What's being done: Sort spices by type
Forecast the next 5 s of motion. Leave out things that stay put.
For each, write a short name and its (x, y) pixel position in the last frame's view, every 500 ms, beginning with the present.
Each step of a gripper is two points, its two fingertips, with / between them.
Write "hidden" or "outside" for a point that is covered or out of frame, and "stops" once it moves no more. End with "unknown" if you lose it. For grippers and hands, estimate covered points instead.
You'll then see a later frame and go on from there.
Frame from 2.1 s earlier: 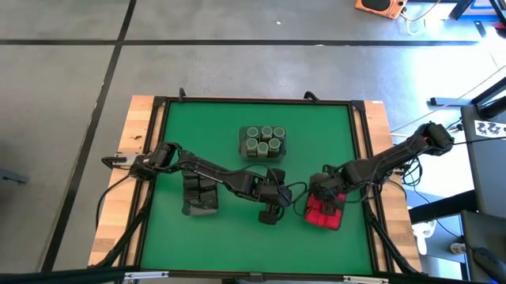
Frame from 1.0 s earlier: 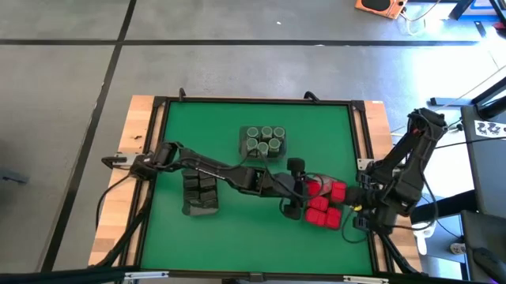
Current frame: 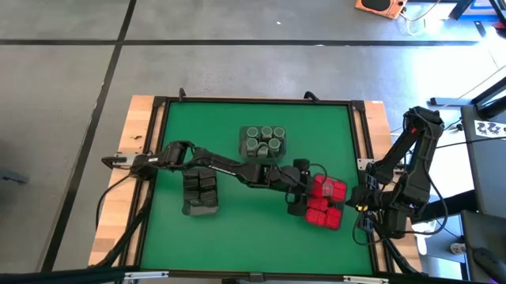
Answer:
robot's left gripper: (320, 184)/(319, 196) (317, 186)/(314, 197) (318, 187)/(316, 198) (319, 184)/(316, 199) (321, 181)/(319, 198) (316, 183)/(314, 194) (321, 189)/(321, 190) (322, 191)/(322, 192) (299, 189)/(299, 190) (304, 188)/(304, 189) (309, 190)/(309, 191)
robot's right gripper: (346, 204)/(346, 204) (345, 203)/(345, 203) (341, 201)/(341, 201) (341, 201)/(341, 201) (341, 201)/(341, 201) (341, 201)/(341, 201) (341, 202)/(341, 202) (338, 199)/(338, 199) (333, 196)/(333, 196) stops

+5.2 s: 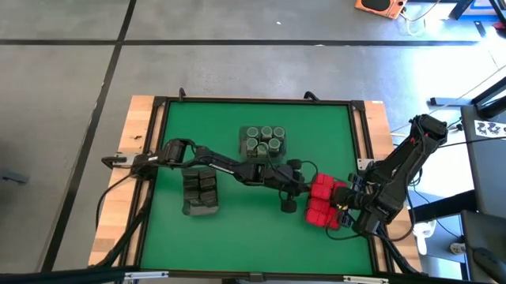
robot's left gripper: (311, 191)/(311, 191) (313, 194)/(313, 194) (310, 194)/(310, 195) (311, 194)/(311, 195) (311, 195)/(311, 195) (295, 200)/(295, 200) (264, 177)/(264, 177) (238, 157)/(238, 157) (218, 151)/(218, 151) (210, 151)/(210, 151) (208, 153)/(208, 153)
robot's right gripper: (332, 198)/(332, 198) (338, 197)/(338, 197) (329, 194)/(329, 194) (327, 193)/(327, 193) (328, 194)/(328, 194) (323, 193)/(323, 193) (305, 179)/(305, 179) (305, 166)/(305, 166) (314, 160)/(314, 160) stops

